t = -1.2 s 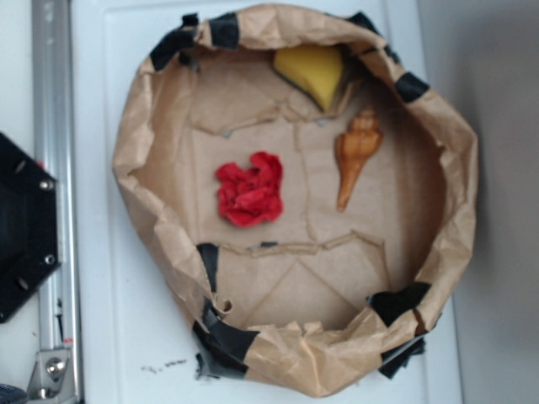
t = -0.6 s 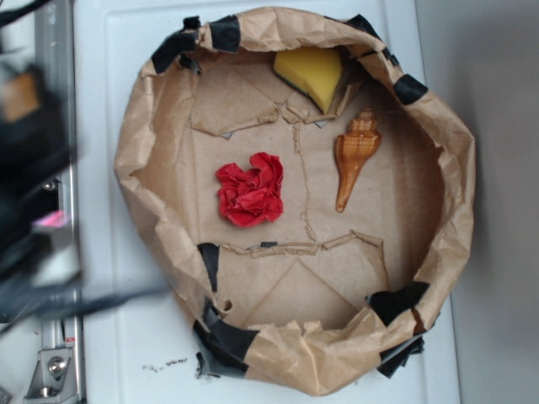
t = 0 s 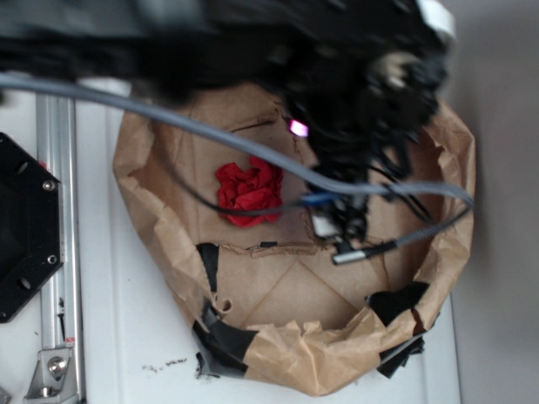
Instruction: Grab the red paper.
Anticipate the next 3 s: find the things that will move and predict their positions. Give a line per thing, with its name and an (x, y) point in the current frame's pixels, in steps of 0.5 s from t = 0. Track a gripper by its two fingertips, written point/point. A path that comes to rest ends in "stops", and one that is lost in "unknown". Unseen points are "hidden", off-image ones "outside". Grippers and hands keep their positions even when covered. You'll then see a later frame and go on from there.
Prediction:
black robot gripper: (320, 217)/(310, 72) (312, 234)/(312, 105) (268, 232)/(275, 133) (255, 238)/(263, 160) (271, 244)/(277, 175) (287, 250)/(291, 189) (296, 254)/(300, 198)

